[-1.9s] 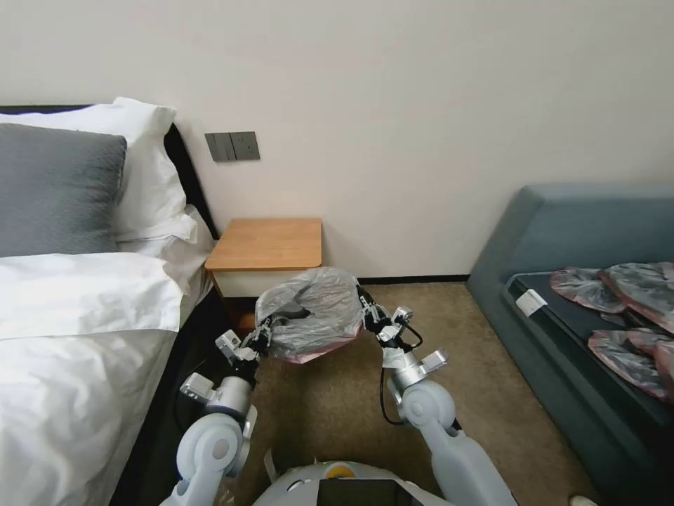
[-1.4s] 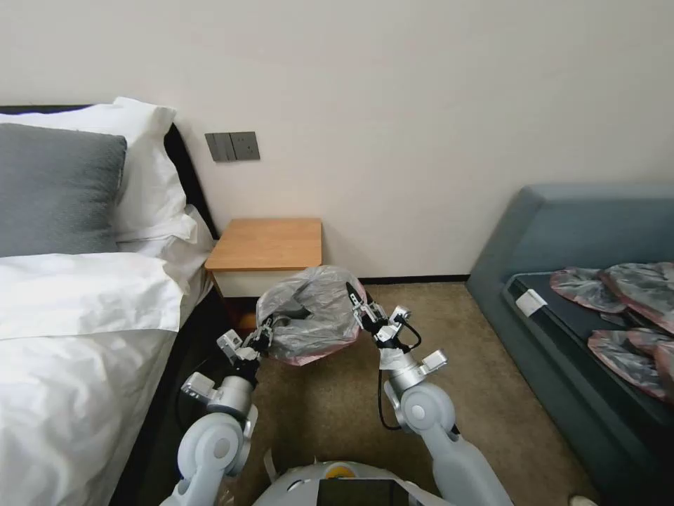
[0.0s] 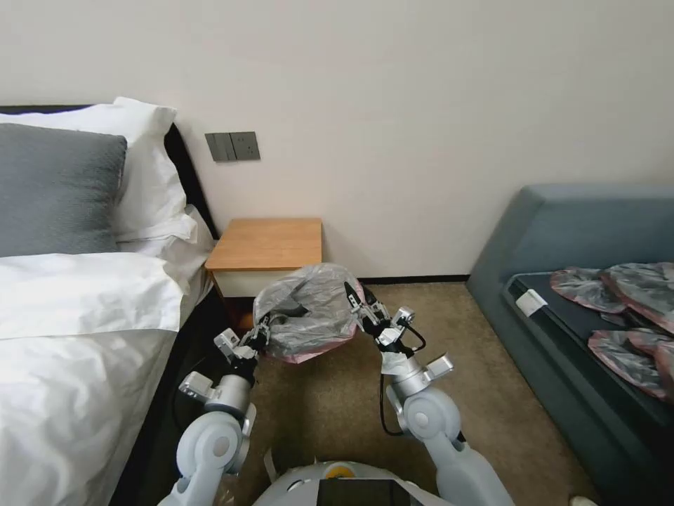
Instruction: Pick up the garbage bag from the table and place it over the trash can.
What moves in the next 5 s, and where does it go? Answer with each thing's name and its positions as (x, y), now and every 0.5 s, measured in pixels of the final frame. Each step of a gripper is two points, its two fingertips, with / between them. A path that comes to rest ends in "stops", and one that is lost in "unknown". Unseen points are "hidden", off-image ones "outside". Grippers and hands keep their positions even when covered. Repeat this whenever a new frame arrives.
translucent gray garbage bag: (309, 312) (307, 310) (308, 309) (310, 310) (312, 311) (310, 315) (307, 321) (304, 327) (305, 328) (308, 331) (313, 334)
small rectangular trash can: (307, 314) (306, 313) (307, 312) (310, 312) (312, 312) (311, 317) (308, 323) (305, 329) (305, 330) (310, 333) (315, 336)
left gripper: (266, 313)/(271, 315) (266, 312)/(270, 314) (267, 312)/(271, 315) (269, 313)/(273, 315) (271, 314)/(275, 316) (270, 317)/(275, 319) (269, 321)/(273, 323) (267, 325)/(272, 327) (269, 326)/(274, 328) (272, 330)/(277, 332) (277, 332)/(282, 334)
right gripper: (344, 281)/(363, 286) (351, 281)/(359, 282) (357, 286)/(360, 284) (361, 292)/(365, 291) (366, 299)/(370, 297) (358, 306)/(363, 303) (348, 314)/(352, 310) (337, 321)/(342, 316) (320, 328)/(325, 324) (310, 333)/(315, 329) (305, 334)/(311, 330)

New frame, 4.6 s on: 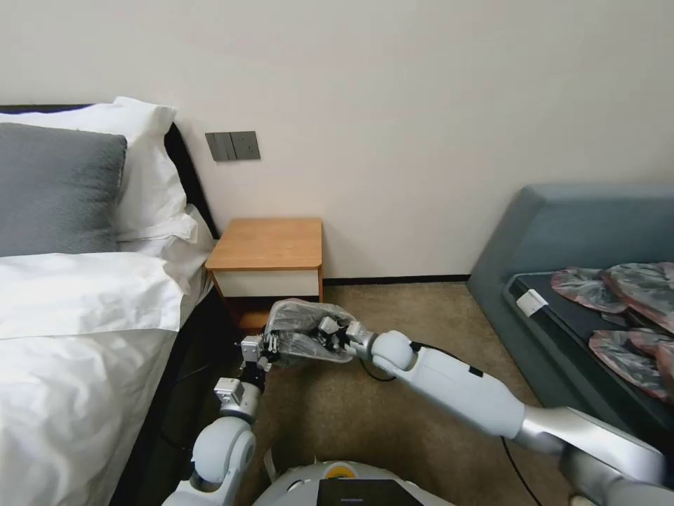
translucent gray garbage bag: (309, 332) (312, 334) (312, 337) (314, 346) (317, 358) (320, 370) stops
small rectangular trash can: (311, 334) (315, 336) (314, 338) (315, 346) (318, 358) (321, 370) stops
left gripper: (273, 331)/(278, 333) (276, 332)/(282, 334) (274, 333)/(279, 336) (274, 341)/(279, 343) (278, 352)/(282, 354) (281, 363)/(285, 365) (282, 367)/(286, 369) (276, 364)/(291, 362) (263, 363)/(295, 356) (250, 360)/(292, 354) (245, 365)/(293, 362)
right gripper: (307, 334)/(313, 330) (306, 334)/(311, 329) (308, 334)/(317, 323) (314, 334)/(330, 317) (322, 331)/(345, 314) (331, 328)/(360, 310) (330, 329)/(361, 310) (330, 328)/(360, 310) (329, 326)/(359, 308) stops

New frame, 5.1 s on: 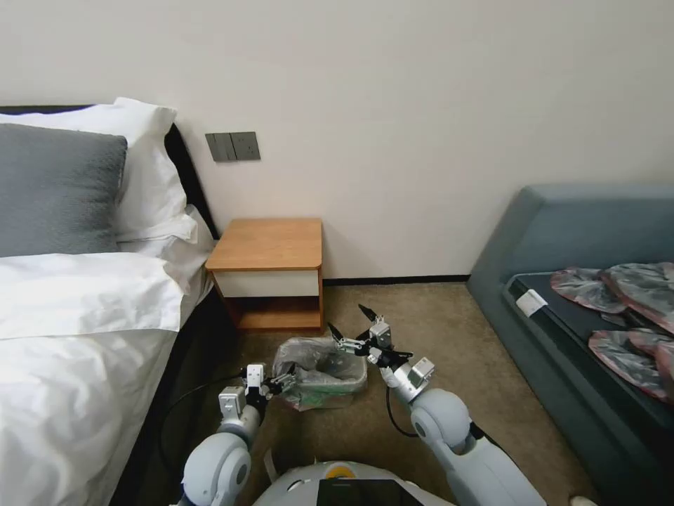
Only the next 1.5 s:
left gripper: (245, 366)/(294, 364) (252, 340)/(286, 339) (227, 340)/(276, 334) (225, 343)/(274, 335)
right gripper: (327, 322)/(358, 304) (329, 318)/(359, 301) (368, 320)/(401, 317) (372, 325)/(407, 323)

